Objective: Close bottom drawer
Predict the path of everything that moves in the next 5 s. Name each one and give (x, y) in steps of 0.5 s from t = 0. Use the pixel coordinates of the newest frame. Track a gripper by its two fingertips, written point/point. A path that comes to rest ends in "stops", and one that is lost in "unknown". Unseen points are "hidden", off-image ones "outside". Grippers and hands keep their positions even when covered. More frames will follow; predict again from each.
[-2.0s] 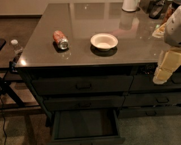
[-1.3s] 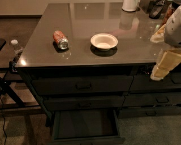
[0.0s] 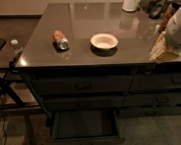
white robot gripper with yellow fingers: (154, 61)/(151, 58) (146, 80)/(144, 78) (139, 105)/(137, 103) (137, 110)/(134, 108) (130, 127)/(128, 125) (128, 133)/(126, 131) (123, 140)/(121, 138) (115, 144)/(114, 143) (112, 144)/(111, 144) (112, 144)/(110, 144) outside

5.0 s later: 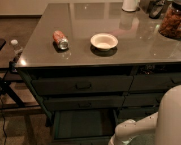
dark gray drawer with black handle: (86, 128) (86, 128) (86, 128) (86, 128) (86, 128) (86, 128) (86, 127) (85, 124) (85, 123) (85, 118) (85, 116)
white robot gripper with yellow fingers: outside outside outside (105, 144)/(104, 144) (105, 144)/(104, 144) (104, 144)/(103, 144) (103, 144)/(102, 142) (103, 142)/(101, 140) (102, 140)/(101, 138) (102, 136)/(101, 133) (102, 134)/(101, 132)

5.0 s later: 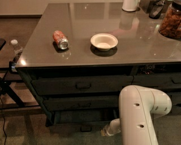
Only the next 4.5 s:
dark gray drawer with black handle: (85, 116) (85, 115) (85, 114) (85, 113) (85, 112) (85, 110) (85, 108) (85, 107) stops
white robot gripper with yellow fingers: (102, 134)/(101, 132) (101, 133)/(100, 130) (100, 129)/(99, 127) (99, 126)/(99, 124) (100, 124)/(99, 122) (100, 123)/(99, 121) (100, 120)/(100, 118) (101, 118)/(100, 115) stops

